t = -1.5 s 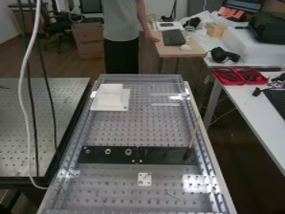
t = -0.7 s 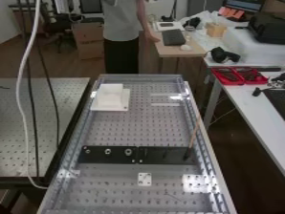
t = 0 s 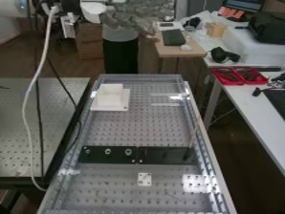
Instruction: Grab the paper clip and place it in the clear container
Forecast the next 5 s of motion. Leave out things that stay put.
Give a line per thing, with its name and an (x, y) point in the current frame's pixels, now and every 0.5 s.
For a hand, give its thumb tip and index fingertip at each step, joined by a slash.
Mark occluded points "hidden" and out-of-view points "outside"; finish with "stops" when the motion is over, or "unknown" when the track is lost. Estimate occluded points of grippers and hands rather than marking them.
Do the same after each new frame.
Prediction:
five-fingered robot hand: (145, 13)/(172, 6) (141, 47)/(168, 48) (137, 80)/(165, 89) (138, 114)/(166, 129) (145, 147)/(174, 165) (153, 163)/(182, 181) (158, 165)/(187, 181) (160, 165)/(189, 181) (162, 164)/(191, 180) (162, 166)/(192, 182) (163, 168)/(192, 184)
human hand, in black glove on the left: outside outside outside (137, 21)/(145, 23) (141, 29)/(149, 32) (144, 34)/(152, 37) (146, 36)/(154, 39) (147, 37)/(155, 40) (148, 38)/(156, 42) (148, 39)/(156, 43) (148, 40)/(156, 44)
human hand, bare on the right: (147, 41)/(159, 40) (147, 42)/(159, 41) (147, 43)/(158, 41) (145, 43)/(154, 42) (139, 43)/(146, 44) (137, 44)/(142, 45) outside outside outside outside outside

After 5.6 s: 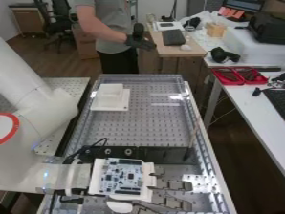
five-fingered robot hand: (163, 171)/(192, 186) (163, 172)/(191, 187) (163, 172)/(191, 187) (163, 169)/(190, 184) (164, 152)/(189, 164) (165, 135)/(188, 144) (165, 118)/(187, 123) (166, 101)/(186, 103) (167, 84)/(186, 83) (167, 67)/(185, 63) (168, 50)/(184, 43)
human hand, in black glove on the left: (148, 41)/(156, 46) (148, 41)/(156, 46) (148, 41)/(156, 45) (148, 40)/(156, 44) (149, 35)/(157, 39) (149, 30)/(157, 33) (150, 25)/(157, 28) (150, 21)/(158, 23) (151, 16)/(158, 18) (151, 11)/(158, 12) (152, 6)/(158, 7)

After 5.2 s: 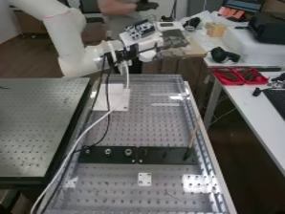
five-fingered robot hand: (168, 44)/(183, 35) (174, 62)/(188, 59) (179, 80)/(193, 83) (179, 80)/(191, 86) (178, 76)/(193, 79) (172, 59)/(190, 59) (166, 42)/(187, 40) (161, 34)/(184, 32) (156, 33)/(181, 30) (155, 31)/(180, 28) (154, 30)/(180, 27)
human hand, in black glove on the left: (152, 4)/(159, 5) (153, 13)/(160, 15) (155, 22)/(161, 24) (155, 19)/(161, 21) (153, 8)/(160, 9) outside outside outside outside outside outside

